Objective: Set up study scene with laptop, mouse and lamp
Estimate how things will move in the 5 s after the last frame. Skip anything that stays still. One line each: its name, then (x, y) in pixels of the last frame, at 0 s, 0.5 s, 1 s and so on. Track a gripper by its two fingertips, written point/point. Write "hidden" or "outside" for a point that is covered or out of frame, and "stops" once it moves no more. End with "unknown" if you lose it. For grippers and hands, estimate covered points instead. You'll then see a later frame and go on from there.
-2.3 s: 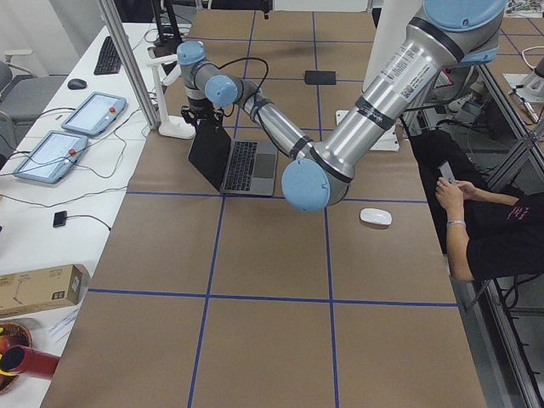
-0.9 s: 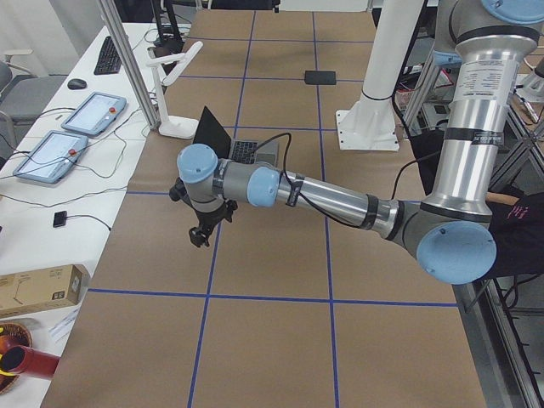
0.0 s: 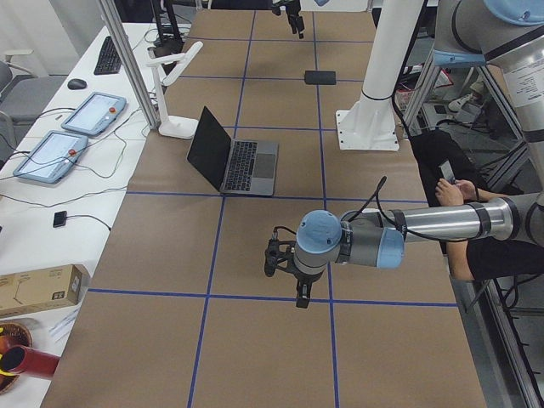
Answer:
robot's left gripper: (300, 300)/(304, 269) (302, 293)/(303, 263) (297, 272)/(297, 245) (303, 233)/(302, 210) (306, 223)/(307, 200) (308, 218)/(309, 196) stops
robot's right gripper: (301, 38)/(295, 33) (299, 42)/(294, 38) (301, 44)/(296, 38) (304, 47)/(299, 40) (309, 53)/(306, 46) (307, 60)/(305, 53) (308, 68)/(306, 61) (312, 71)/(310, 65) (316, 73)/(314, 67) stops

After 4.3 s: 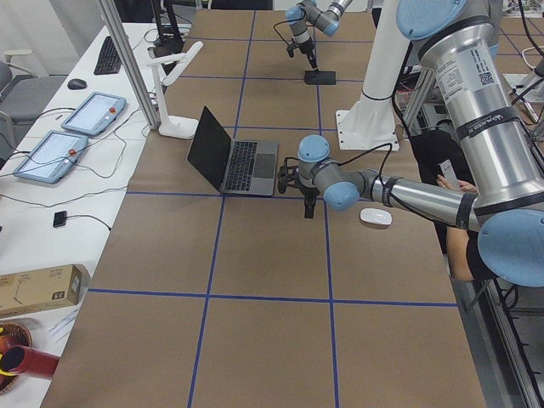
black mouse pad: (320, 77) (320, 77) (320, 77) (317, 76) (312, 75) (297, 73) (281, 71) (268, 74) (256, 82) (254, 79) (254, 76)
robot's left gripper: (308, 216)/(311, 194) (309, 216)/(311, 194) (309, 217)/(311, 195) (309, 217)/(311, 195) (309, 217)/(311, 195) (312, 220)/(312, 198) (320, 225)/(318, 204) (337, 230)/(337, 208) (359, 225)/(358, 204) (372, 220)/(372, 200) (379, 223)/(380, 203)
robot's right gripper: (317, 72)/(315, 68) (319, 73)/(317, 68) (319, 73)/(319, 71) (317, 70)/(317, 70) (314, 67)/(314, 67) (303, 61)/(303, 61) (283, 60)/(283, 60) (268, 66)/(268, 66) (257, 73)/(257, 72) (252, 77)/(252, 76) (248, 77)/(248, 77)

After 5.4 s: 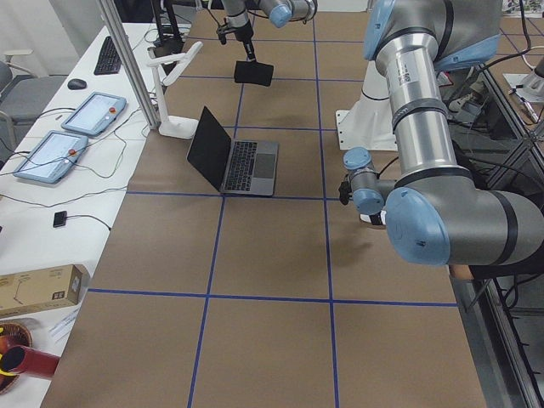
black mouse pad: (253, 73) (257, 86) (261, 98) (264, 107) stops
robot's right gripper: (254, 64)/(254, 64) (259, 60)/(259, 60) (262, 63)/(260, 58) (261, 64)/(258, 53) stops

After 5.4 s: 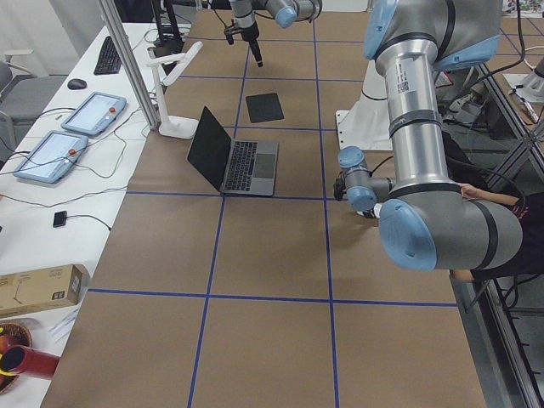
white computer mouse: (372, 210) (355, 197) (338, 185) (320, 170) (300, 148) (279, 126) (268, 114) (264, 108) (261, 102) (259, 105) (259, 109)
robot's left gripper: (373, 218)/(374, 205) (363, 207)/(363, 193) (344, 198)/(346, 184) (319, 174)/(321, 161) (295, 147)/(297, 135) (277, 131)/(279, 120) (265, 116)/(266, 106) (263, 108)/(263, 98) (263, 107)/(262, 97) (263, 108)/(262, 96) (262, 105)/(262, 90)
robot's right gripper: (260, 66)/(256, 55) (262, 64)/(257, 54) (253, 51)/(248, 42) (248, 39)/(242, 30) (245, 35)/(241, 27) (244, 30)/(240, 23) (243, 22)/(240, 15) (243, 20)/(239, 13) (243, 20)/(239, 12) (243, 19)/(240, 12) (250, 9)/(248, 2)

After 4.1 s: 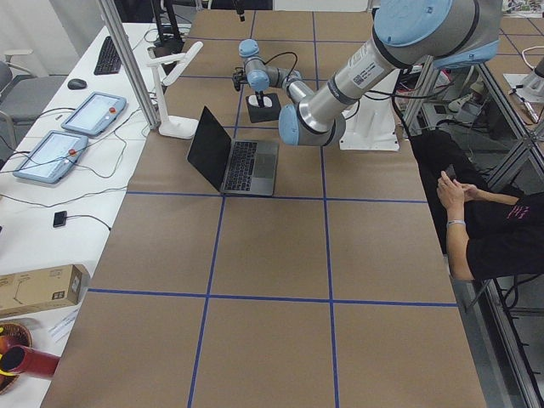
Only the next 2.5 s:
robot's left gripper: (263, 107)/(262, 98) (263, 108)/(262, 95) (262, 105)/(262, 90) (252, 123)/(258, 106) (211, 185)/(222, 164) (194, 285)/(209, 256)
robot's right gripper: (243, 19)/(239, 12) (243, 18)/(240, 11) (251, 7)/outside outside outside (268, 3)/outside

